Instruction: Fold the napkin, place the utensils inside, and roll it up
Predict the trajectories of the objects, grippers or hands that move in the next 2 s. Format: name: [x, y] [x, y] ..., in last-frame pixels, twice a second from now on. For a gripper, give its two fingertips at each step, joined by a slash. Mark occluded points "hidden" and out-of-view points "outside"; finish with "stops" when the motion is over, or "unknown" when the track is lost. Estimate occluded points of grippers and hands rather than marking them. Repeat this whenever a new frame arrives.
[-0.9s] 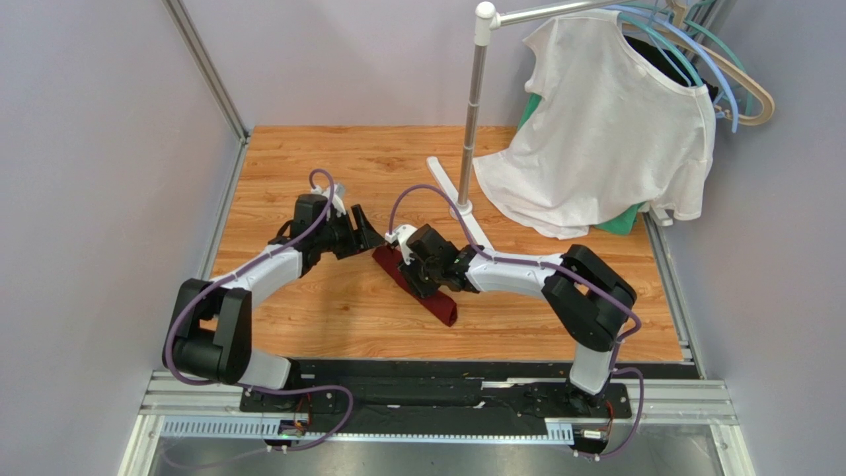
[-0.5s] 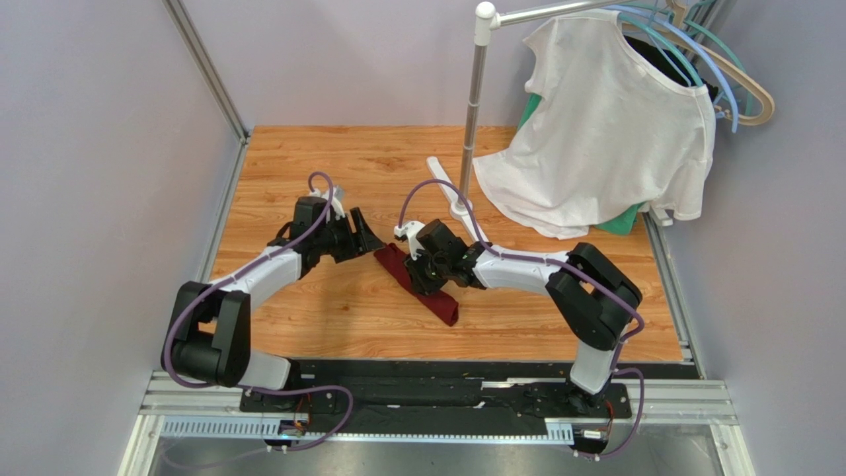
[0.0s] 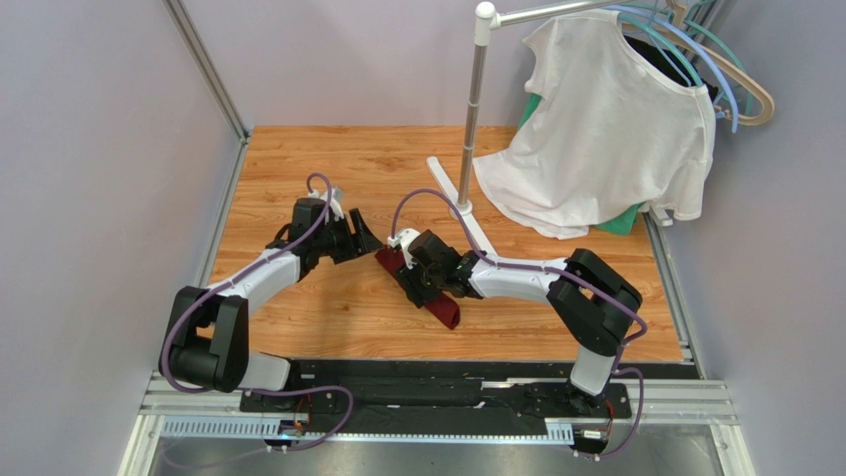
robot's left gripper: [363, 252]/[381, 245] [359, 250]/[379, 243] [302, 233]/[325, 221] [267, 227]/[300, 222] [270, 231]/[304, 228]
robot's right gripper: [410, 297]/[425, 283] [408, 293]/[435, 269] [477, 257]/[512, 252] [539, 232]/[579, 239] [541, 237]/[582, 245]

